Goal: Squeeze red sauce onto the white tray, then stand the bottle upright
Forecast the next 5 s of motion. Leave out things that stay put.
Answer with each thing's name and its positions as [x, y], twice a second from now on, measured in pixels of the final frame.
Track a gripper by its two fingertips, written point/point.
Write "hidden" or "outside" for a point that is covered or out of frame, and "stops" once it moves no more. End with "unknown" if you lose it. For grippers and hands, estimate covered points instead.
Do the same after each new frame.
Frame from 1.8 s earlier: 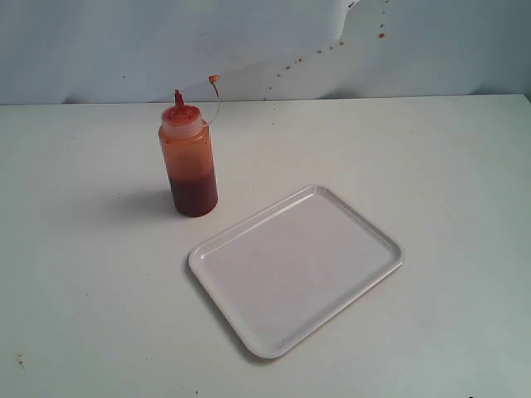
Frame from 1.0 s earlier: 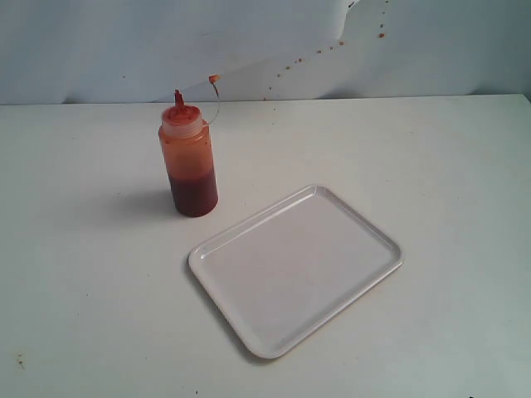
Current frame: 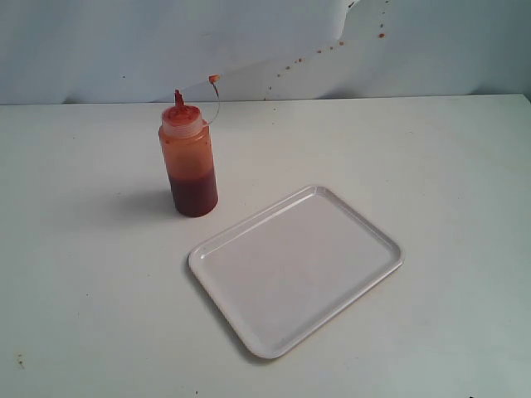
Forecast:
robot's left gripper: outside outside outside outside outside outside outside outside outside [148, 226]/[148, 226] [156, 228]/[156, 228]

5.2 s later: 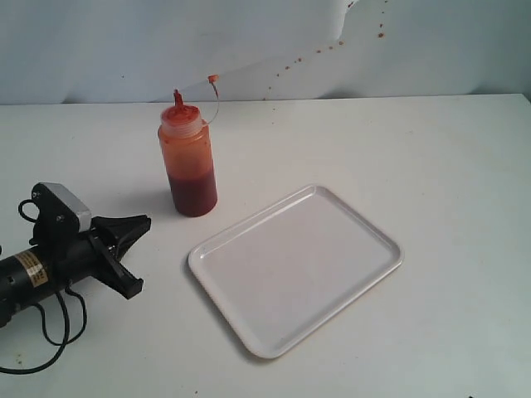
robot's left gripper: [148, 222]/[148, 222] [126, 203]/[168, 222] [122, 188]/[171, 202] [128, 170]/[176, 190] [161, 185]/[199, 210] [172, 177]/[207, 205] [184, 171]/[222, 197] [175, 170]/[215, 192] [175, 171]/[215, 191] [182, 170]/[222, 191] [189, 174]/[216, 188]

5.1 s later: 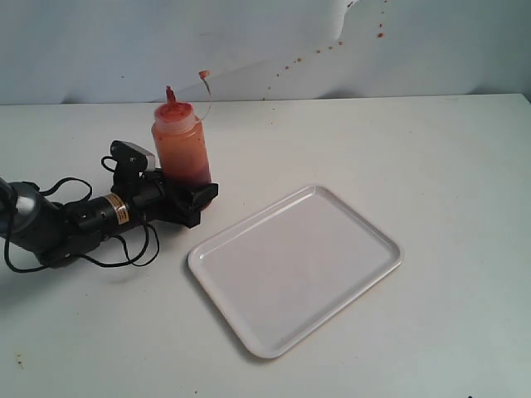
red sauce squeeze bottle: [183, 156] [185, 158] [194, 165] [203, 172] [215, 181] [234, 196] [234, 182] [232, 181] [231, 174] [230, 158] [230, 158]
robot's left gripper: [189, 175]/[216, 189] [191, 176]/[218, 193] [188, 167]/[214, 193] [188, 143]/[208, 187] [210, 174]/[219, 225] [214, 173]/[218, 224] [205, 146]/[210, 196] [204, 140]/[206, 189] [200, 112]/[206, 162] stops

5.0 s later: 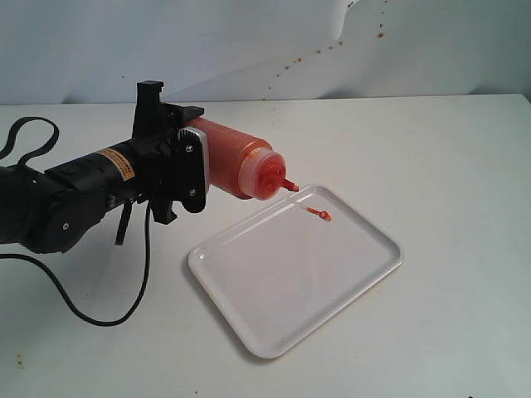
red sauce squeeze bottle: [230, 158] [230, 158] [231, 155] [231, 154] [231, 154] [231, 154] [231, 156] [230, 163] [228, 153] [224, 137] [219, 117]
robot's left gripper: [200, 112]/[205, 162] [200, 112]/[205, 162] [202, 104]/[205, 154] [202, 104]/[205, 154] [202, 103]/[205, 153] [202, 103]/[205, 153] [202, 103]/[205, 153] [202, 117]/[202, 166] [206, 91]/[202, 139] [202, 74]/[193, 118] [206, 53]/[189, 92]
robot's right gripper: outside outside outside outside outside outside [420, 129]/[420, 129] [369, 111]/[369, 111] [344, 123]/[344, 123] [308, 128]/[379, 97] [249, 166]/[313, 119]

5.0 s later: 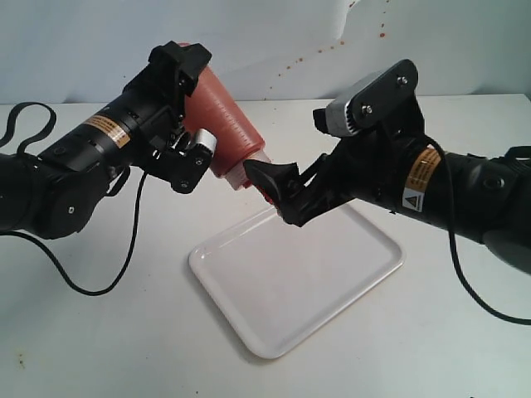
red sauce squeeze bottle: [219, 117] [220, 116] [221, 110] [222, 103] [225, 103] [228, 105] [232, 108] [233, 109] [235, 112] [238, 113] [240, 114]
robot's left gripper: [206, 53]/[189, 92] [212, 52]/[193, 89] [215, 41]/[196, 78] [216, 33]/[197, 69] [219, 34]/[200, 70] [224, 37]/[204, 71] [230, 40]/[209, 72] [234, 42]/[212, 74] [236, 45]/[214, 75] [239, 47]/[216, 76] [248, 53]/[223, 80]
robot's right gripper: [249, 166]/[313, 119] [247, 168]/[311, 125] [259, 147]/[327, 120] [255, 156]/[322, 120] [248, 162]/[312, 119] [228, 167]/[287, 121] [223, 149]/[283, 110] [228, 149]/[268, 125] [228, 149]/[268, 127] [231, 174]/[289, 136] [223, 165]/[280, 120]

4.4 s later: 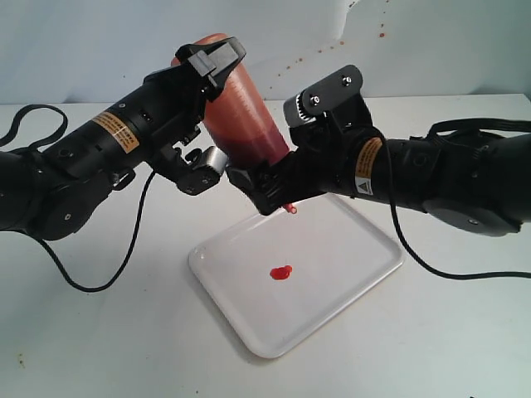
red sauce squeeze bottle: [238, 113] [240, 114] [241, 115] [241, 115] [241, 114] [241, 115] [241, 116] [230, 120] [233, 132] [229, 137] [210, 121]
robot's left gripper: [239, 46]/[216, 76] [247, 52]/[223, 79] [249, 51]/[224, 77] [249, 50]/[224, 77] [249, 50]/[224, 77] [249, 50]/[224, 77] [248, 51]/[224, 78] [232, 58]/[208, 90] [219, 63]/[204, 103] [203, 75]/[196, 119] [180, 80]/[197, 130]
robot's right gripper: [230, 173]/[288, 136] [223, 170]/[280, 125] [214, 174]/[267, 134] [223, 164]/[262, 137] [223, 164]/[262, 137] [224, 164]/[263, 136] [216, 166]/[276, 129] [249, 143]/[313, 102] [338, 66]/[381, 43] [377, 63]/[416, 44] [382, 73]/[421, 54]

